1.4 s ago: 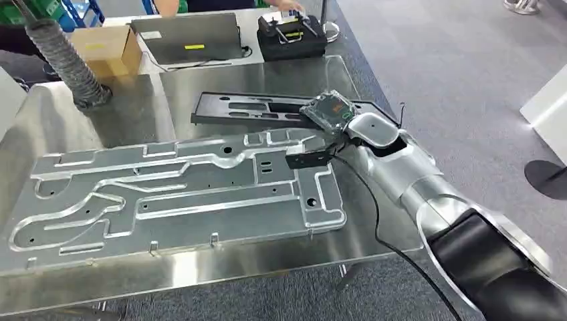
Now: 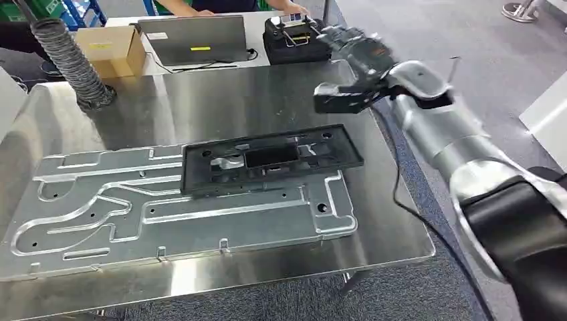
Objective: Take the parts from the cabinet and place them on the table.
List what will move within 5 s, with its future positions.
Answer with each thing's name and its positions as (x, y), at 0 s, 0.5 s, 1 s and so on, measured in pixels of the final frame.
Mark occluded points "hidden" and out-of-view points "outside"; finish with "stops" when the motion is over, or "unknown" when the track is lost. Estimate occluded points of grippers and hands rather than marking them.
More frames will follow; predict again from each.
black plastic panel: (269, 159) (271, 149) (272, 140) (269, 128) (259, 109) (257, 90) (244, 76) (234, 70) (225, 64) (217, 55) (213, 45)
robot's right hand: (333, 56) outside outside outside outside outside outside outside outside outside outside

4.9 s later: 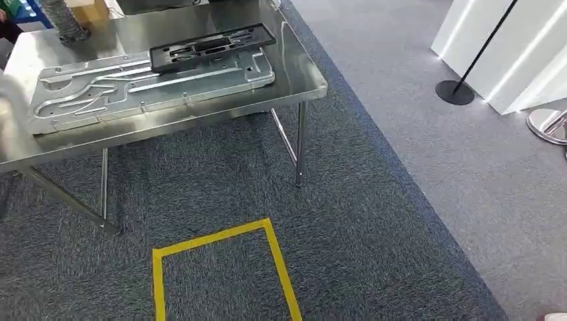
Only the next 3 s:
black plastic panel: (212, 47) (216, 37) (220, 27) (226, 21) (255, 18) (292, 16) (301, 16)

